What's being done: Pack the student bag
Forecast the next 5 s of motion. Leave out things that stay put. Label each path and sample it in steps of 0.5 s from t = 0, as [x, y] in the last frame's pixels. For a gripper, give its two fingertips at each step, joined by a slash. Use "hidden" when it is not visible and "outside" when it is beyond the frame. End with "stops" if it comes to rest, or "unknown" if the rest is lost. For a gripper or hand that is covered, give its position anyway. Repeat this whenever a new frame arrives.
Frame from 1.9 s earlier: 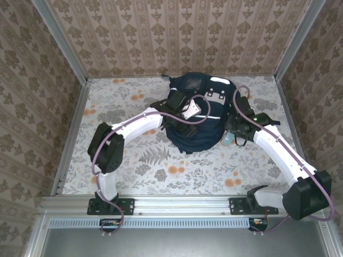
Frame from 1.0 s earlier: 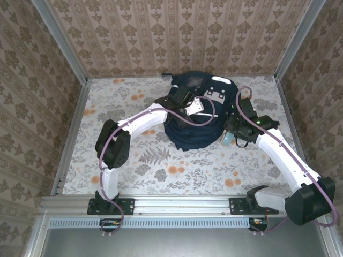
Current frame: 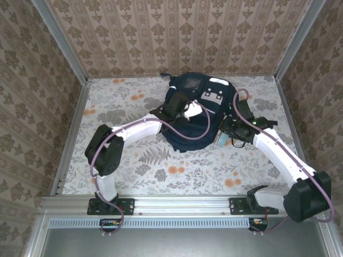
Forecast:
navy blue backpack: [197, 111] [179, 118] [179, 123] [189, 121] [190, 121] [192, 122] [192, 121] [193, 120] stops
light blue pencil case: [224, 134] [210, 131] [219, 123] [213, 123] [207, 120] [201, 117] [199, 114] [199, 111] [200, 111] [199, 112] hidden
robot's left gripper: [185, 110]/[185, 110] [175, 117]/[175, 117] [178, 114]/[179, 115] [189, 110]/[190, 111] [192, 109]/[193, 110] [192, 109]/[193, 110] [194, 110]/[195, 111] [193, 109]/[193, 109] [193, 109]/[194, 110] [170, 109]/[181, 109] [164, 117]/[173, 113]
robot's right gripper: [224, 127]/[229, 130] [207, 126]/[212, 128] [218, 119]/[222, 122] [213, 120]/[216, 124] [204, 113]/[205, 118] [200, 108]/[203, 118] [209, 116]/[210, 120] [202, 113]/[203, 115] [206, 120]/[208, 124] [221, 131]/[228, 139] [218, 139]/[226, 146]

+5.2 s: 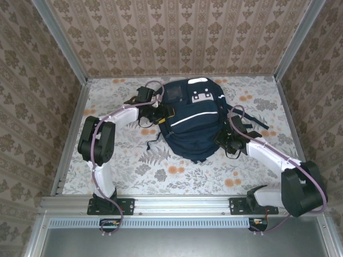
robot's left gripper: [166, 119]/[173, 115] [170, 115]/[173, 113] [167, 119]/[168, 118] [168, 121]/[168, 120] [168, 121]/[168, 121] [170, 122]/[171, 121] stops
robot's right gripper: [216, 140]/[223, 145] [216, 136]/[222, 140] [217, 131]/[225, 135] [205, 127]/[218, 130] [171, 137]/[178, 137] [171, 139]/[177, 141] [170, 138]/[180, 140] [178, 138]/[185, 141] [181, 138]/[188, 140] [179, 138]/[187, 140] [178, 140]/[183, 141]

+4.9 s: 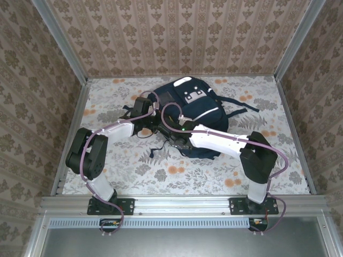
navy blue backpack: [191, 117] [191, 117] [191, 117] [188, 117] [181, 118] [175, 118] [174, 118] [174, 118] [175, 117] [174, 117] [171, 116]
robot's left gripper: [171, 123]/[172, 123] [171, 123]/[172, 123] [171, 123]/[172, 123] [168, 122]/[168, 121] [149, 120]/[154, 114] [143, 129]/[146, 124] [146, 129]/[150, 123] [148, 129]/[149, 126] stops
robot's right gripper: [177, 139]/[183, 141] [177, 140]/[183, 141] [181, 141]/[182, 141] [193, 138]/[194, 138] [181, 139]/[182, 139] [156, 136]/[156, 136] [157, 136]/[157, 136] [157, 137]/[157, 137] [184, 135]/[184, 135] [199, 124]/[199, 124] [197, 117]/[197, 117]

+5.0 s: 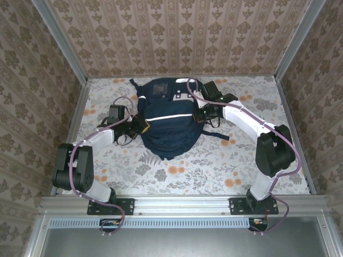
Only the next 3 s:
robot's left gripper: [148, 126]/[148, 126] [142, 127]/[148, 120] [103, 120]/[118, 109] [91, 130]/[110, 123] [99, 124]/[118, 122] [99, 126]/[117, 124] [99, 123]/[117, 121]
robot's right gripper: [197, 117]/[197, 117] [194, 110]/[206, 109] [227, 102]/[248, 104] [244, 117]/[263, 123] [234, 118]/[254, 119] stops

